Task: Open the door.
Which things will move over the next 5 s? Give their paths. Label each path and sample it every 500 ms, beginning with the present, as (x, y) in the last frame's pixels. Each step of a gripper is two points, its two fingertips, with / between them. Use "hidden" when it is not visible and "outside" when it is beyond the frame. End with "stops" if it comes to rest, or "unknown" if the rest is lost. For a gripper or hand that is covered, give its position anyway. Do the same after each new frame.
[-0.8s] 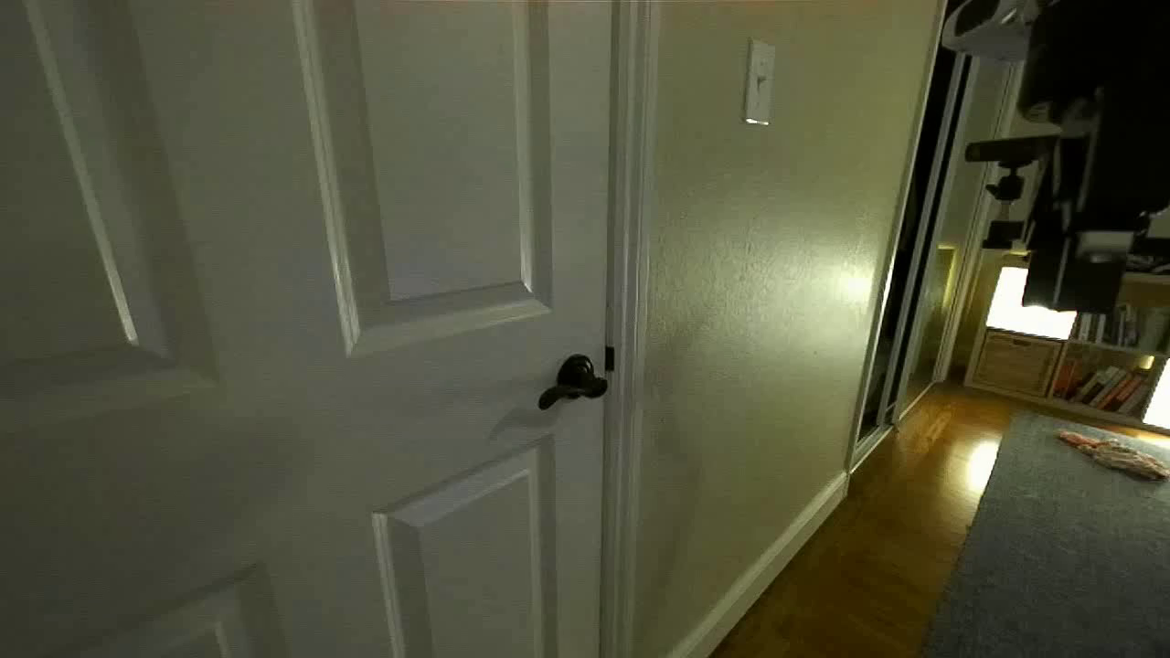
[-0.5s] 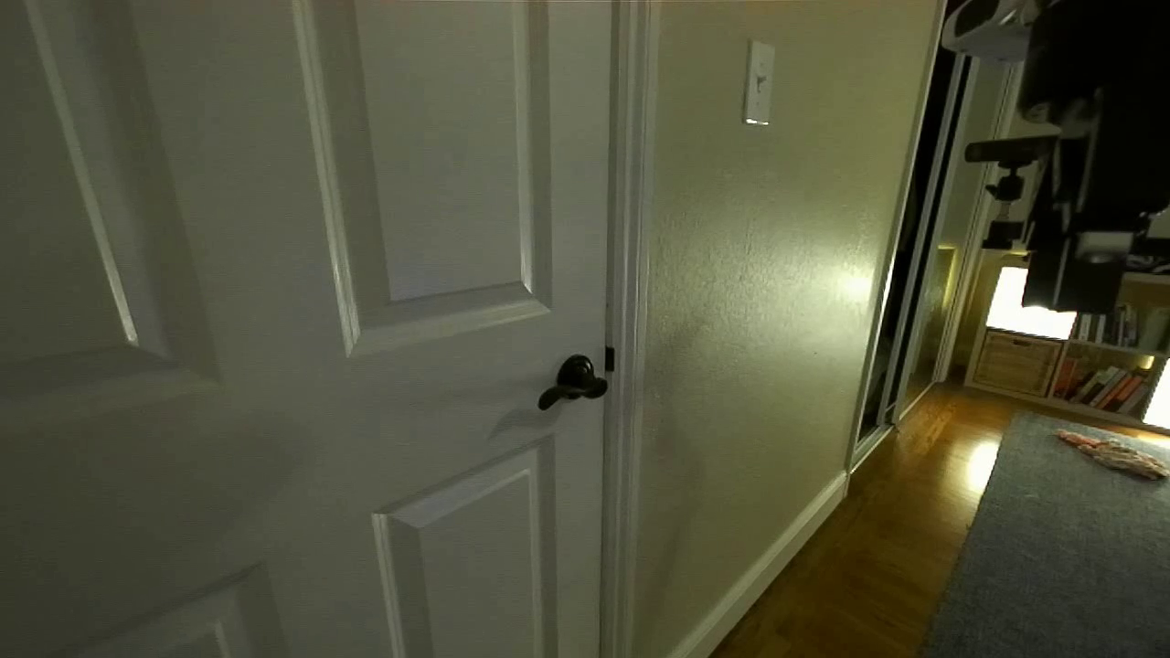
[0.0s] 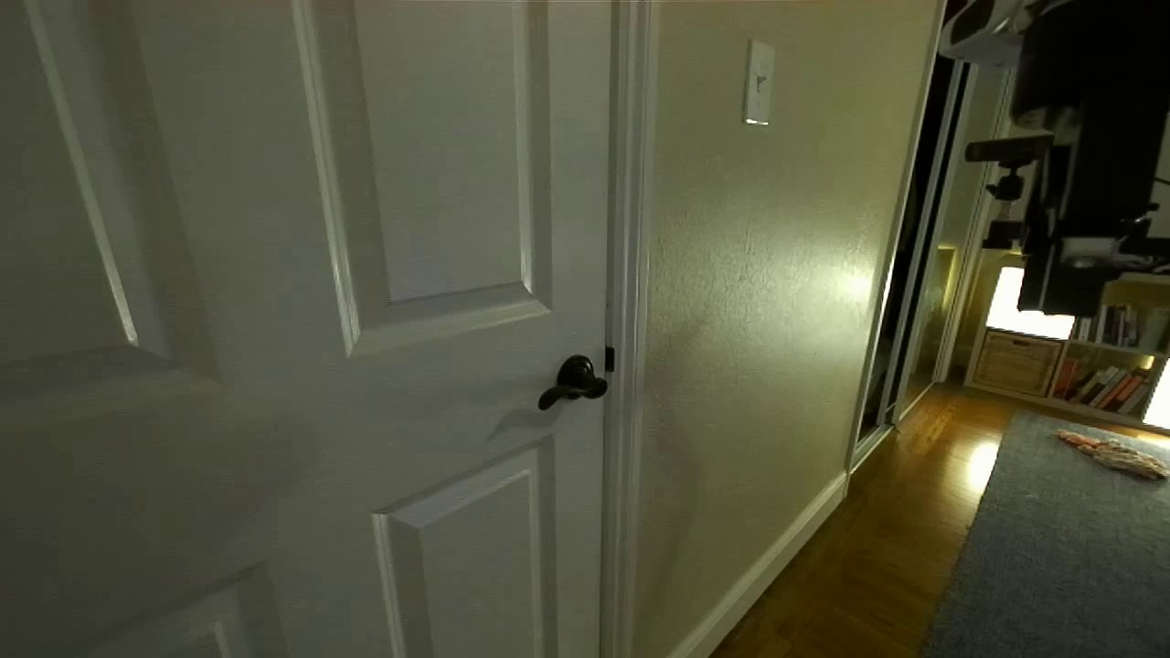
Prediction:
gripper: (1034, 311)/(1064, 312) (902, 343)/(858, 344) (744, 359)/(673, 351) (690, 358)/(618, 346) (676, 367)/(603, 350) (638, 407)/(568, 383) (616, 404)/(551, 373) (586, 402)/(547, 381) (574, 397)/(525, 368) (571, 403)/(531, 381) (567, 408)/(544, 395)

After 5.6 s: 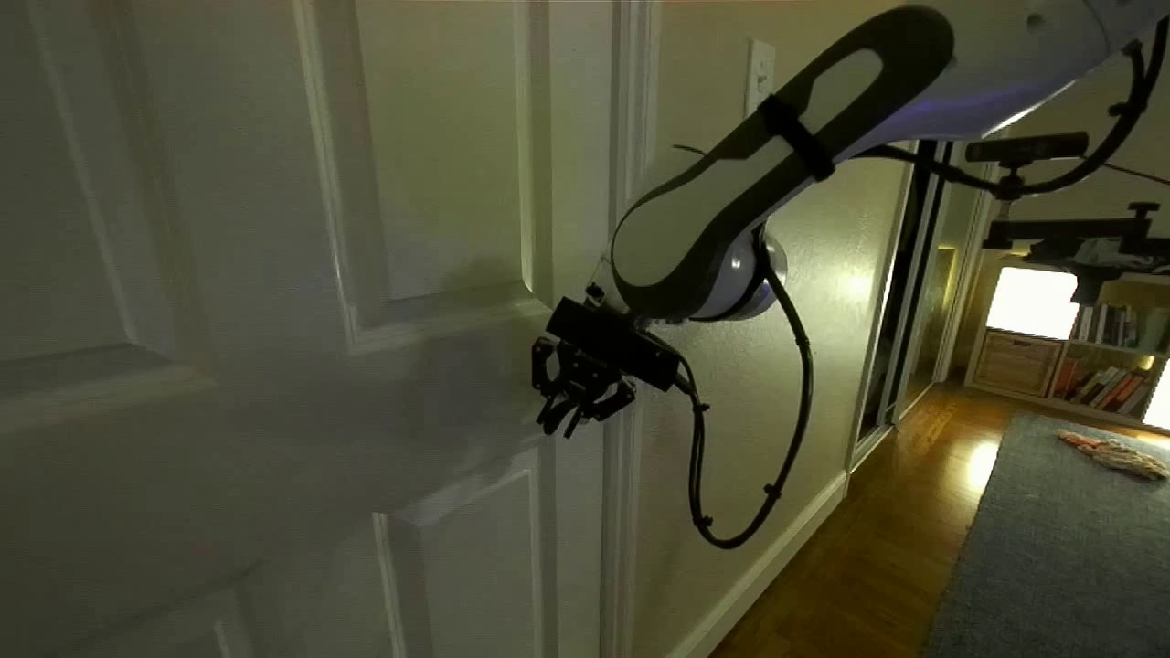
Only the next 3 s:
white panelled door with dark lever handle: (305, 329) (314, 331) (323, 333) (336, 337) (363, 345) (388, 353) (391, 355)
gripper: (566, 432)/(543, 421) (580, 466)/(558, 456) (577, 467)/(565, 461) (601, 485)/(595, 483) (647, 511)/(622, 500) (746, 517)/(667, 486) (796, 450)/(695, 422)

